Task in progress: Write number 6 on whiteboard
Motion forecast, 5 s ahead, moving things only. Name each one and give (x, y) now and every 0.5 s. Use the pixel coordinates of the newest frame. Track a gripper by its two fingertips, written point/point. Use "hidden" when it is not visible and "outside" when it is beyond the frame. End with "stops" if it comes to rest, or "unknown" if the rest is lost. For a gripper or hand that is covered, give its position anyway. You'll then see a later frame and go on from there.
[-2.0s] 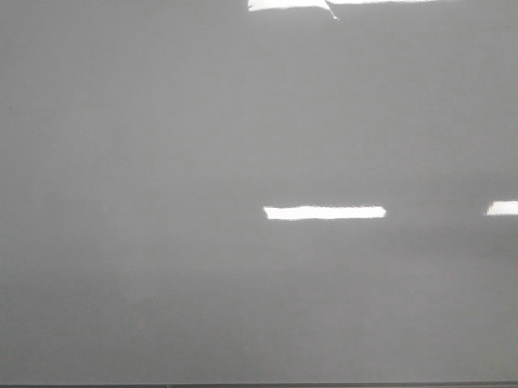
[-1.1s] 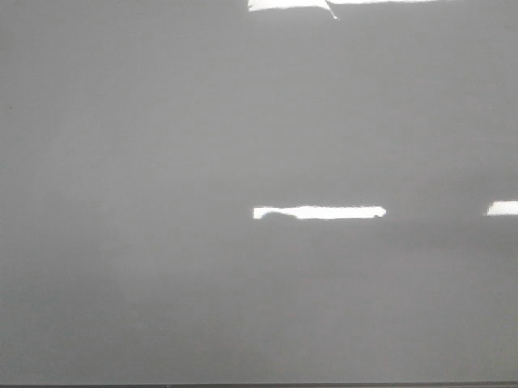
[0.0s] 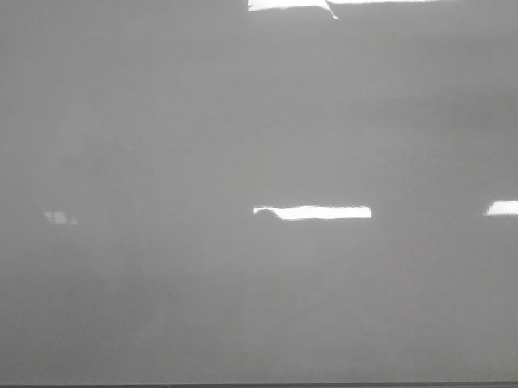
whiteboard marker with red attachment: hidden hidden hidden hidden hidden hidden hidden hidden hidden (46, 47) (163, 77)

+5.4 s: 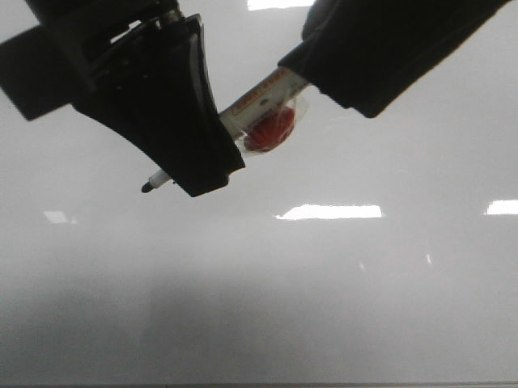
whiteboard marker with red attachment: (257, 102) (263, 98) (265, 99) (407, 43) (467, 9) (434, 44) (402, 79) (393, 73) (426, 83) (454, 93) (452, 84)
left gripper: (209, 188)/(230, 167) (214, 184)/(236, 164) (219, 181)/(241, 158) (89, 34)/(107, 6) outside outside outside outside outside (244, 106)/(268, 69) (372, 160)/(397, 128)
right gripper: (355, 100)/(322, 82) (322, 87)/(303, 76) (322, 88)/(303, 76) (450, 39)/(429, 26) outside outside (410, 101)/(405, 91) (414, 83)/(409, 72) (469, 74)/(464, 59) (516, 68)/(511, 49) (516, 63)/(506, 43)

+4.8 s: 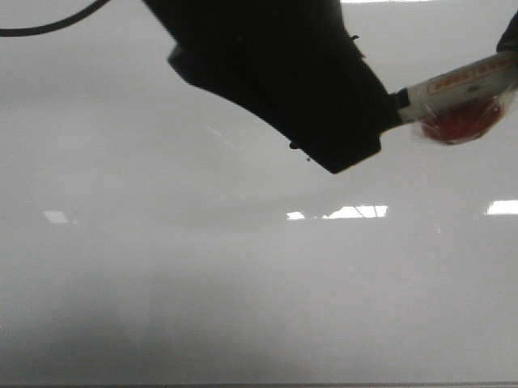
whiteboard marker with red attachment: (453, 89) (450, 77) (449, 71) (290, 43) hidden hidden hidden hidden hidden hidden hidden
left gripper: (356, 159)/(382, 126) (394, 160)/(416, 131) (389, 149)/(413, 121) (247, 93)/(264, 74) outside outside outside outside outside outside outside
right gripper: (516, 65)/(510, 45) (516, 60)/(502, 39) (516, 65)/(497, 23) outside outside outside outside outside outside outside outside

